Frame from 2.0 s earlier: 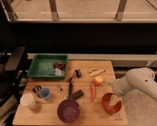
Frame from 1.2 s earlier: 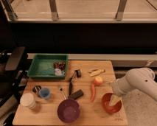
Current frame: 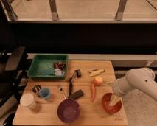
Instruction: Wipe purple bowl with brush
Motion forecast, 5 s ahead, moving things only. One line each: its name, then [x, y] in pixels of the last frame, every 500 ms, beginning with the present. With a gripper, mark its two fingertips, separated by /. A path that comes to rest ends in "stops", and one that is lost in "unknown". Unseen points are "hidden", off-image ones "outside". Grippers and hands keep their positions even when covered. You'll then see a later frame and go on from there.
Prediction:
robot's right gripper: [110, 104]/[104, 85] [108, 99]/[105, 80] [100, 92]/[100, 75] [88, 91]/[90, 76] [88, 91]/[90, 76] [85, 90]/[89, 76] [80, 90]/[86, 76] [74, 89]/[80, 76] [70, 89]/[76, 76] [68, 90]/[74, 78] [64, 90]/[72, 80]

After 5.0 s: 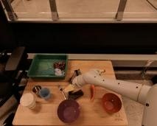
black dish brush: [73, 81] [72, 80] [72, 80] [71, 80] [70, 80] stops
robot's right gripper: [64, 90]/[72, 80] [64, 91]/[72, 81] [65, 89]/[71, 83] [68, 86]/[69, 85] stops

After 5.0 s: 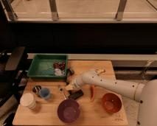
black dish brush: [69, 80] [69, 80] [69, 80] [69, 80] [71, 79] [75, 76] [80, 73] [81, 75] [79, 81] [78, 86] [78, 86]
robot's right gripper: [68, 86]/[68, 86] [68, 86]/[68, 86] [68, 86]/[68, 86] [68, 86]/[68, 86] [69, 86]/[69, 86] [74, 79]/[74, 79] [79, 74]/[80, 74] [83, 82]/[83, 81] [81, 85]/[81, 84] [80, 88]/[80, 87] [80, 88]/[80, 87]

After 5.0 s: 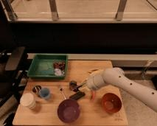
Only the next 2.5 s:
black dish brush: [78, 86] [79, 86] [80, 87] [77, 87] [74, 89] [73, 92]
robot's right gripper: [80, 88]/[80, 87] [79, 87]/[80, 86] [79, 88]/[79, 86] [77, 89]/[77, 88] [72, 92]/[72, 90] [71, 96]/[71, 95]

